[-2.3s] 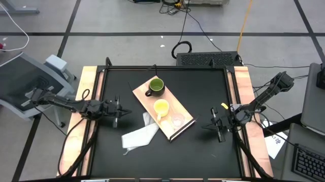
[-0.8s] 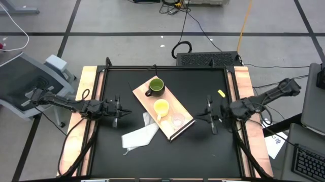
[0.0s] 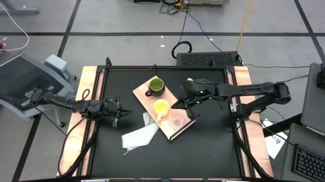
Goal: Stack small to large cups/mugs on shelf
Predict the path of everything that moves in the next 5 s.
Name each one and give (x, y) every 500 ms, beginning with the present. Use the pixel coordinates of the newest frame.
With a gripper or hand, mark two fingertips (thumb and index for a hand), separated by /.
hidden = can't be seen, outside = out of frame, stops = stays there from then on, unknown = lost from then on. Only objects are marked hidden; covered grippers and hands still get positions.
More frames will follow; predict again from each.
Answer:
right gripper: (171, 107)/(171, 108) (168, 101)/(168, 102) (164, 95)/(165, 96) (162, 91)/(162, 92) (162, 91)/(163, 92) (163, 91)/(163, 92) (164, 92)/(164, 93) (164, 94)/(165, 95) (165, 93)/(167, 100) (166, 98)/(169, 104) (166, 99)/(169, 104)

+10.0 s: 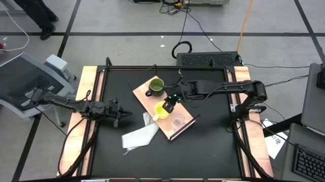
right gripper: (165, 102)/(168, 106) (171, 96)/(172, 99) (181, 100)/(182, 102) (189, 106)/(189, 108) (190, 109)/(190, 110) (189, 107)/(189, 109) (190, 104)/(190, 106) (198, 100)/(198, 102) stops

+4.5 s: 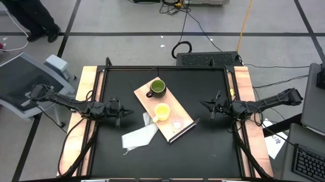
left gripper: (134, 111)/(134, 112) (134, 113)/(134, 114) (134, 112)/(134, 113) (134, 105)/(134, 106) (135, 104)/(135, 105) (135, 116)/(135, 117) (146, 120)/(146, 121) (149, 128)/(149, 129) (153, 127)/(153, 128) (156, 126)/(156, 127) (156, 124)/(156, 125)

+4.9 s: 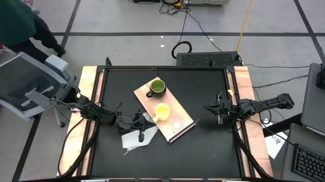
gray office chair: (35, 88) (39, 82) (41, 70) (50, 36) (72, 19) (74, 5) (81, 1) hidden hidden hidden hidden
left gripper: (156, 124)/(156, 125) (156, 122)/(156, 123) (155, 120)/(155, 121) (158, 127)/(158, 128) (154, 122)/(154, 123) (153, 123)/(153, 124) (146, 119)/(146, 120) (138, 116)/(138, 117) stops
right gripper: (203, 106)/(203, 107) (203, 106)/(203, 107) (203, 106)/(203, 107) (203, 107)/(203, 108) (203, 107)/(203, 108) (204, 107)/(204, 108) (206, 113)/(206, 114) (212, 121)/(212, 122) (216, 132)/(216, 133) (211, 140)/(211, 141) (201, 146)/(201, 147)
human hand: outside (23, 29)/(21, 36) (16, 12)/(23, 25) (13, 1)/(15, 3) outside outside outside outside outside outside outside

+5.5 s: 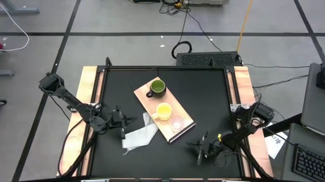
right gripper: (186, 142)/(186, 144) (184, 138)/(184, 140) (180, 133)/(180, 135) (178, 132)/(178, 134) (176, 132)/(175, 133) (173, 131)/(173, 133) (170, 132)/(170, 134) (173, 136)/(173, 137) (184, 139)/(183, 141) (200, 141)/(199, 142) (208, 139)/(208, 141)

